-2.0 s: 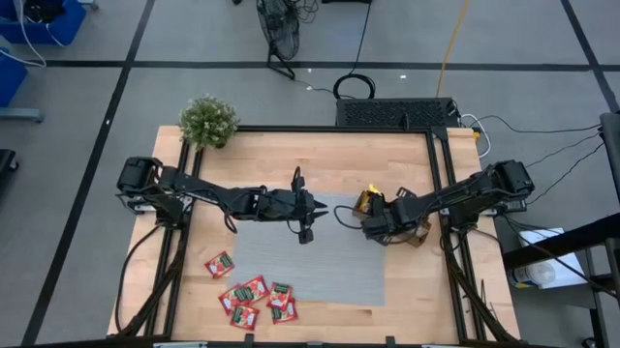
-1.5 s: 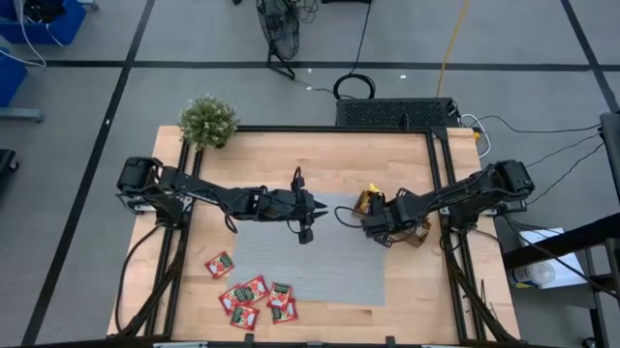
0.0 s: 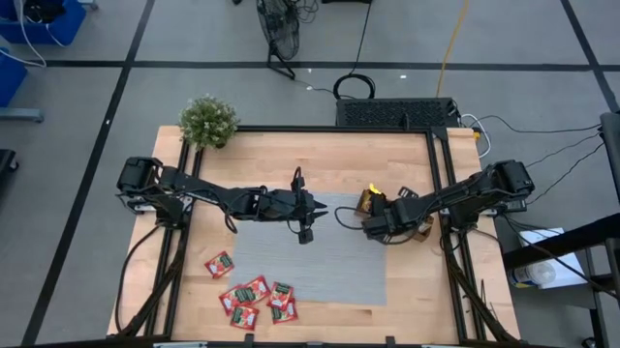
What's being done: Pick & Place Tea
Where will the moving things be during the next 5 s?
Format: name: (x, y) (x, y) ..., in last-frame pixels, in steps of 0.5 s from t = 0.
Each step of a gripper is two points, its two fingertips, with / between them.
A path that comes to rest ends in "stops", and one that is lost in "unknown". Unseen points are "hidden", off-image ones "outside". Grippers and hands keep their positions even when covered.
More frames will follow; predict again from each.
robot's right gripper: (389, 212)/(389, 212) (389, 217)/(391, 215) (386, 211)/(390, 202) (388, 211)/(388, 202) (391, 211)/(391, 203) (393, 208)/(393, 208) (396, 204)/(396, 204) (402, 203)/(402, 203) (401, 204)/(402, 202) (395, 201)/(401, 193) (385, 215)/(389, 209)

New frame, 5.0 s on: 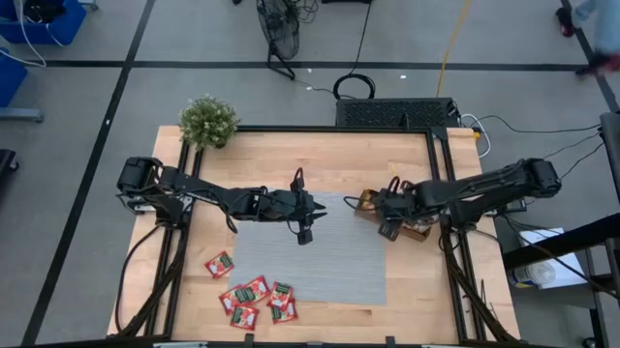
robot's left gripper: (327, 208)/(328, 213) (327, 208)/(328, 213) (327, 208)/(328, 213) (327, 208)/(328, 213) (327, 208)/(328, 213) (327, 208)/(328, 213) (327, 208)/(328, 213) (325, 209)/(326, 214) (316, 210)/(316, 215) (316, 208)/(317, 214) (304, 229)/(304, 234)
robot's right gripper: (385, 215)/(389, 209) (390, 215)/(390, 215) (389, 224)/(389, 224) (390, 209)/(390, 209) (390, 203)/(390, 203) (389, 198)/(389, 198) (387, 197)/(387, 197) (373, 200)/(373, 200) (368, 202)/(368, 202) (366, 202)/(366, 202) (360, 213)/(360, 213)

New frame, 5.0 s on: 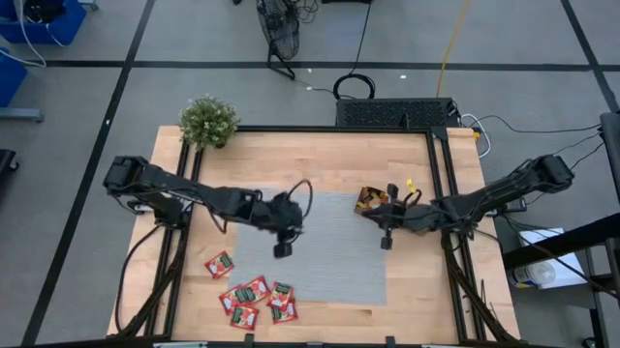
red tea packet: (219, 265) (219, 265) hidden hidden hidden hidden (331, 184) (334, 182) (338, 180) stops
robot's left gripper: (304, 229)/(304, 234) (226, 248)/(234, 256) (216, 262)/(226, 272) (208, 267)/(218, 276) (212, 270)/(219, 276) (221, 262)/(222, 263) (307, 196)/(308, 197) (338, 175)/(338, 176) (339, 176)/(340, 177) (336, 174)/(336, 175) (334, 175)/(335, 176)
robot's right gripper: (360, 213)/(360, 213) (364, 217)/(364, 217) (362, 215)/(362, 215) (362, 215)/(362, 215) (362, 215)/(362, 215) (362, 215)/(362, 215) (365, 206)/(365, 206) (363, 187)/(366, 177) (347, 187)/(349, 177) (342, 182)/(344, 176) (344, 178)/(344, 178)

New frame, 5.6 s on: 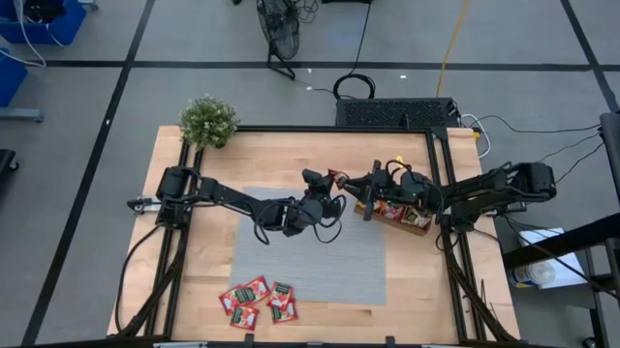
red tea packet: (338, 178) (338, 177) (343, 172) (349, 167) hidden hidden hidden (388, 202) (389, 204) hidden hidden
robot's left gripper: (334, 175)/(334, 176) (335, 175)/(335, 176) (336, 177)/(337, 179) (340, 192)/(343, 201) (348, 205)/(349, 214) stops
robot's right gripper: (343, 183)/(344, 180) (343, 180)/(345, 172) (346, 171)/(346, 171) (365, 175)/(365, 175) (399, 203)/(399, 203) (393, 210)/(393, 210) (387, 208)/(387, 208) (390, 204)/(391, 197) (390, 203)/(391, 194) (392, 214)/(392, 214) (392, 217)/(392, 217)

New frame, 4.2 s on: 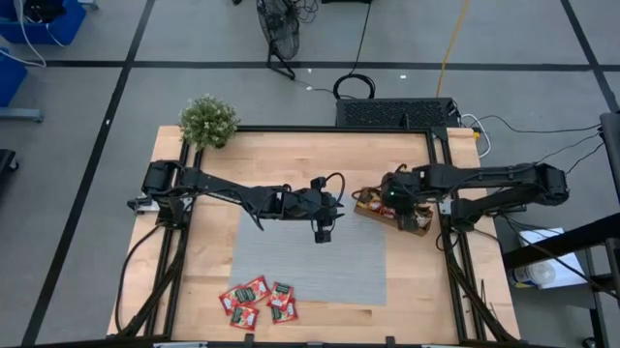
wooden tea box: (393, 211) (393, 211) (390, 204) (388, 205) (386, 205) (384, 203) (388, 199) stops
red tea packet: (389, 205) hidden hidden hidden hidden hidden hidden hidden (384, 192) stops
robot's left gripper: (344, 206)/(345, 214) (344, 205)/(345, 212) (344, 205)/(345, 213) (344, 205)/(345, 212) (344, 205)/(345, 212) (344, 205)/(345, 212) (344, 205)/(345, 212) (344, 204)/(345, 211) (343, 204)/(344, 211) (292, 224)/(292, 231) (254, 288)/(258, 294)
robot's right gripper: (392, 209)/(392, 206) (393, 216)/(393, 216) (388, 207)/(388, 207) (385, 205)/(385, 205) (375, 211)/(375, 211) (378, 200)/(378, 200) (379, 195)/(379, 195) (379, 198)/(379, 198) (375, 194)/(375, 194) (359, 216)/(359, 216) (362, 216)/(362, 215)

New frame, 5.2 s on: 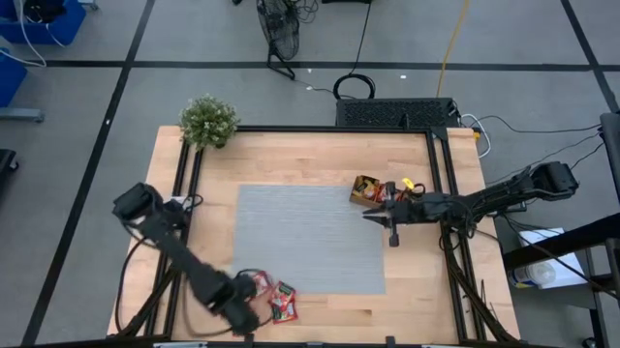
red tea packet: hidden (230, 303) (231, 303) (231, 303) (231, 302) (240, 301) (266, 279) (298, 242) (331, 205) (337, 196) (336, 195)
robot's left gripper: (233, 310)/(238, 315) (219, 302)/(226, 308) (219, 298)/(230, 315) (223, 293)/(230, 306) (227, 295)/(229, 298) (233, 295)/(233, 295) (270, 270)/(270, 270) (313, 199)/(313, 199) (333, 194)/(333, 194) stops
robot's right gripper: (362, 215)/(362, 213) (363, 214)/(363, 209) (363, 214)/(363, 209) (363, 215)/(362, 209) (363, 215)/(362, 209) (363, 214)/(362, 209) (363, 214)/(362, 209) (360, 206)/(361, 199) (343, 203)/(344, 190) (337, 203)/(338, 190) (338, 199)/(339, 189)

